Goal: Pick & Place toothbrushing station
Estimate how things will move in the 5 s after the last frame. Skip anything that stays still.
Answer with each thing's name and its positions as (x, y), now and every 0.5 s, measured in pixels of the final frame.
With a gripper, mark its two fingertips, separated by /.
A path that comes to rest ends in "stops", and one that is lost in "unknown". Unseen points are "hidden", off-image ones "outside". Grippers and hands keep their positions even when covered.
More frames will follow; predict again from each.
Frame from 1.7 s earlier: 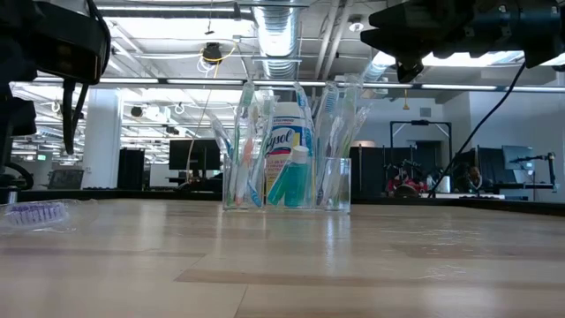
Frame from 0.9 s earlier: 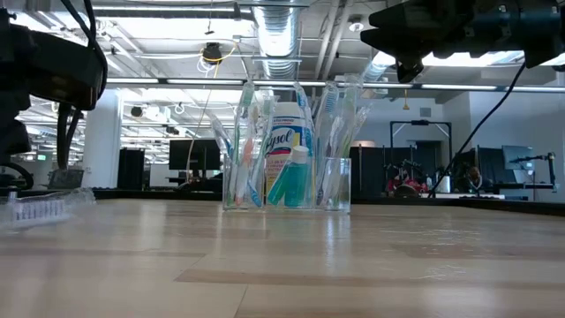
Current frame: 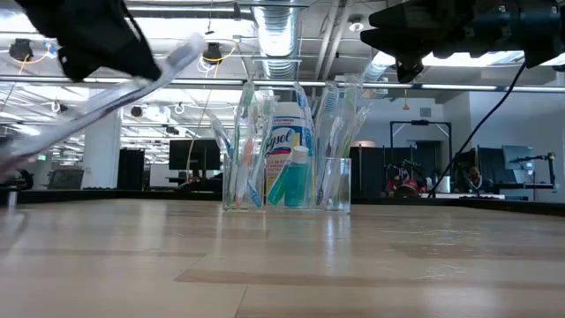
wrapped purple toothbrush: (97, 109) (169, 79) (221, 58) (237, 56) (242, 67) (246, 85) (249, 107) (251, 128) (251, 136) stops
robot's left gripper: (156, 80)/(156, 80) (203, 53)/(203, 53) (248, 26)/(248, 26) (242, 32)/(242, 32) (246, 39)/(246, 39) (250, 45)/(250, 45) (257, 74)/(257, 74) (257, 99)/(257, 99) (257, 116)/(257, 116) (256, 112)/(258, 111) (254, 115)/(259, 111)
robot's right gripper: (368, 22)/(360, 35) (368, 22)/(360, 35) (368, 22)/(360, 35) (366, 23)/(359, 37) (366, 23)/(359, 37) (366, 23)/(359, 37) (366, 23)/(359, 37) (367, 24)/(359, 37) (367, 30)/(360, 43) (367, 32)/(360, 44) (368, 36)/(361, 48)

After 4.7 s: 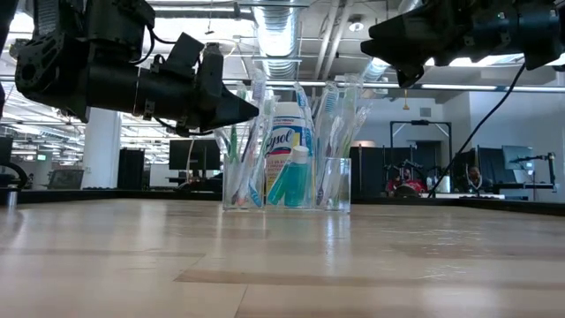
robot's left gripper: (254, 115)/(258, 112) (254, 103)/(259, 99) (232, 73)/(236, 66) (214, 55)/(216, 48) (211, 60)/(212, 53) (202, 35)/(202, 26) (178, 36)/(176, 27) (161, 36)/(155, 28) (157, 59)/(152, 53) (151, 50)/(146, 43) (147, 61)/(142, 53)
robot's right gripper: (367, 33)/(360, 46) (368, 36)/(361, 48) (368, 37)/(361, 49) (369, 37)/(366, 46) (402, 33)/(398, 42) (439, 19)/(435, 24) (457, 27)/(456, 27) (455, 35)/(454, 36) stops

